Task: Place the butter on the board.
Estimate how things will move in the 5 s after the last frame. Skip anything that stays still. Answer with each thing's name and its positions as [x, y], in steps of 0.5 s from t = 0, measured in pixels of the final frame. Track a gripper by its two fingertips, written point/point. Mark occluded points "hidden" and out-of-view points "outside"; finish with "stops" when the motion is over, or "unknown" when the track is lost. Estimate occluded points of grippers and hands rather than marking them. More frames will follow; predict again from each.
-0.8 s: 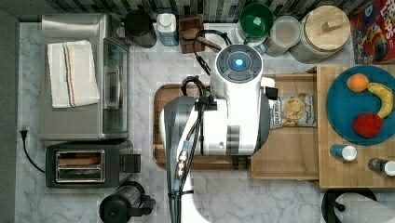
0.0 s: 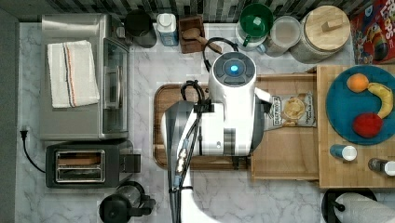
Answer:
gripper: [226, 119]/[224, 114] [210, 126]/[209, 121] [184, 143]/[184, 138] [177, 146]/[177, 142] [174, 135]/[174, 130] [173, 138]/[174, 133] [176, 144]/[176, 128] [175, 150]/[176, 125] stops

